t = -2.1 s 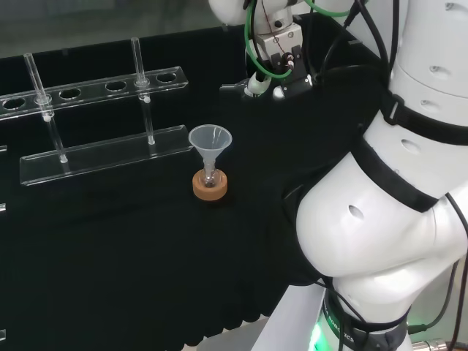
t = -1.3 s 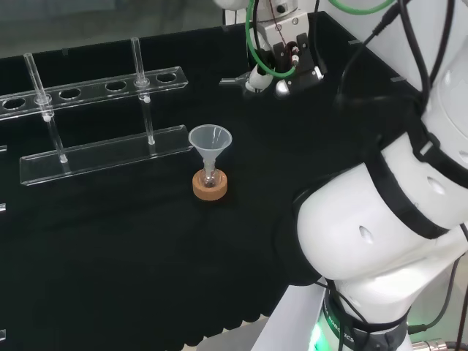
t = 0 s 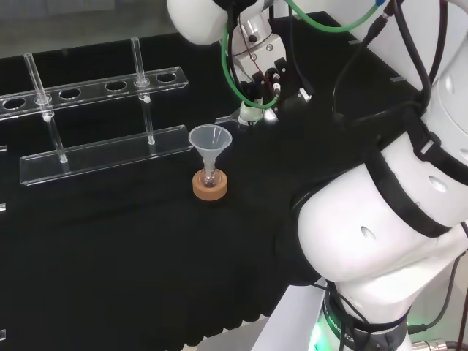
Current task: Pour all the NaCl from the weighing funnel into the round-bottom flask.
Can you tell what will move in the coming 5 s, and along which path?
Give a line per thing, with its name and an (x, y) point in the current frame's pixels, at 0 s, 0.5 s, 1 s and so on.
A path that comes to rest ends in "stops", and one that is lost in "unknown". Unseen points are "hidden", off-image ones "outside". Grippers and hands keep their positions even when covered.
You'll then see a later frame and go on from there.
glass weighing funnel: (235, 117) (235, 118) (234, 122) (234, 122) (234, 124) stops

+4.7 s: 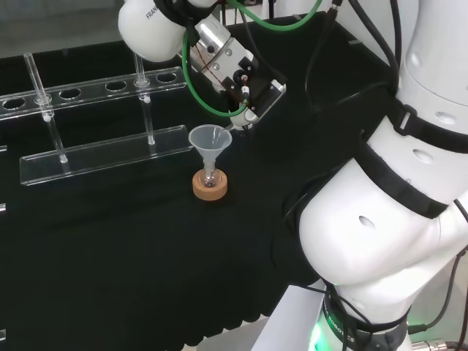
glass weighing funnel: (232, 126) (230, 126) (227, 123) (219, 113) (229, 116) (232, 124) (228, 126) (224, 127) hidden hidden hidden
robot's hand: (253, 127) (252, 127) (250, 125) (240, 109) (251, 112) (255, 119) (248, 119) (245, 117) (244, 114) (244, 109) (242, 108)

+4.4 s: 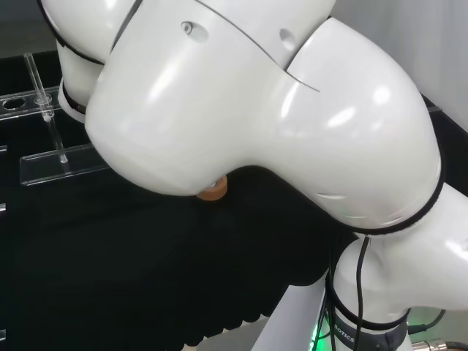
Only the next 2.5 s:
robot's hand: (244, 110) (242, 108) (242, 109) (246, 108) (255, 106) (260, 102)

